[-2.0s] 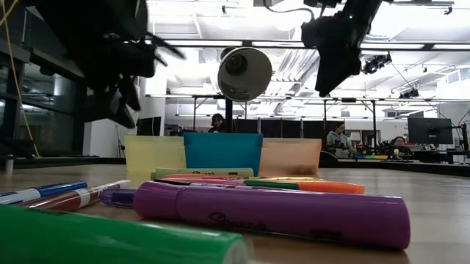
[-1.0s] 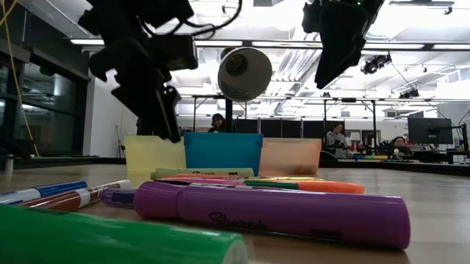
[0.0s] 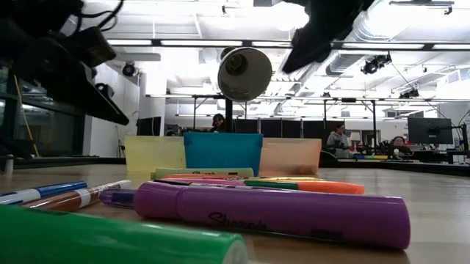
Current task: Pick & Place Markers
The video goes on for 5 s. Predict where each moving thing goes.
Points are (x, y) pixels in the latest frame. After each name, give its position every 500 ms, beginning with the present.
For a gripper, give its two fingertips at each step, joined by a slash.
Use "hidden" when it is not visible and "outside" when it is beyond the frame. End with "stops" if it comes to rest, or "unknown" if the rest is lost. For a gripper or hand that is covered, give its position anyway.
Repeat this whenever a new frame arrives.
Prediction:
yellow highlighter: (203, 174) (203, 174) (203, 174) (203, 174) (202, 174) (199, 174) (197, 174) (201, 174) (209, 174) (209, 174) (217, 154)
robot's left gripper: (129, 113)/(119, 106) (119, 109)/(108, 102) (119, 107)/(108, 100) (118, 108)/(107, 101) (118, 108)/(106, 102) stops
robot's right gripper: (287, 66)/(283, 76) (254, 118)/(248, 122) (247, 155)/(241, 155) (247, 172)/(241, 169) (242, 177)/(237, 172) (242, 176)/(239, 174) (240, 173)/(240, 173) (255, 183)/(247, 180) (253, 183)/(249, 181) (251, 182)/(248, 181) (249, 159)/(247, 159)

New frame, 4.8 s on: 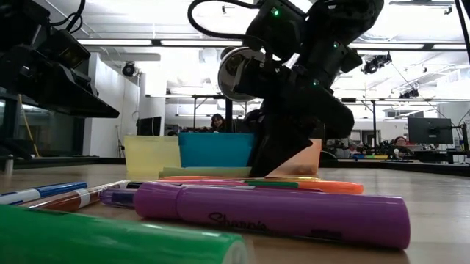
yellow highlighter: (210, 172) (228, 128) (281, 103) (290, 109) (298, 116) (290, 127) (284, 140) (284, 156) (286, 168) stops
robot's right gripper: (251, 178)/(248, 177) (265, 131)/(264, 133) (305, 103)/(308, 104) (319, 113)/(322, 113) (312, 114)/(315, 115) (298, 125)/(303, 126) (293, 141)/(298, 142) (292, 145)/(299, 145) (292, 142)/(298, 142) (312, 135)/(319, 134) (314, 113)/(320, 114)

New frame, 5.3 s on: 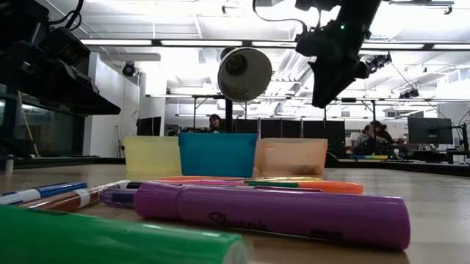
robot's right gripper: (316, 107)/(321, 108) (306, 90)/(310, 93) (291, 73)/(293, 80) (320, 97)/(318, 109) (318, 59)/(312, 78) (334, 45)/(328, 77) (294, 69)/(287, 102) (316, 108)/(313, 144) (333, 176)/(320, 188) (328, 234)/(314, 229) outside

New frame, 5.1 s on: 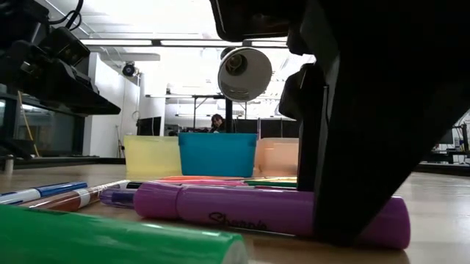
purple highlighter: (272, 213) (277, 174) (282, 136) (290, 112) (302, 109) (315, 105) (303, 128) (297, 135) (295, 153) (294, 167) (294, 167)
robot's right gripper: outside outside (332, 258)/(327, 250) (315, 98)/(316, 103) (338, 66)/(342, 66) (328, 96)/(332, 95) (306, 136)/(310, 136) (304, 138)/(308, 138) (302, 138)/(309, 138) (300, 123)/(307, 124) (296, 87)/(302, 90)

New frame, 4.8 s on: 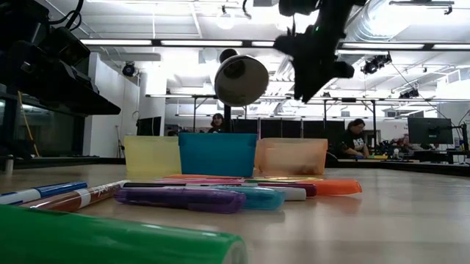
green highlighter: (107, 243) (107, 243) (107, 243) (107, 243) (107, 243) (107, 243) (107, 243) (107, 243) (109, 241) (114, 235) (115, 232)
robot's right gripper: (298, 100)/(304, 102) (282, 59)/(288, 66) (243, 33)/(248, 45) (233, 70)/(240, 82) (201, 40)/(209, 58) (158, 38)/(174, 70) (86, 84)/(144, 137) outside/(109, 165) outside/(91, 212) outside/(154, 261) outside

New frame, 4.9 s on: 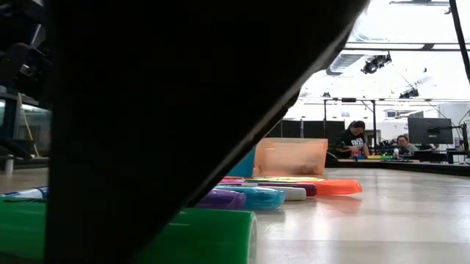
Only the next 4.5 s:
green highlighter: (114, 234) (117, 225) (145, 177) (187, 25) (338, 37) (394, 104) (358, 122) (321, 114) (298, 105) (297, 106)
robot's right gripper: outside outside (146, 163)/(162, 164) (232, 42)/(239, 49) (358, 51)/(362, 51) (400, 106)/(404, 105) (364, 130)/(369, 131) (318, 117)/(322, 119) (295, 107)/(299, 110) (298, 118)/(302, 121)

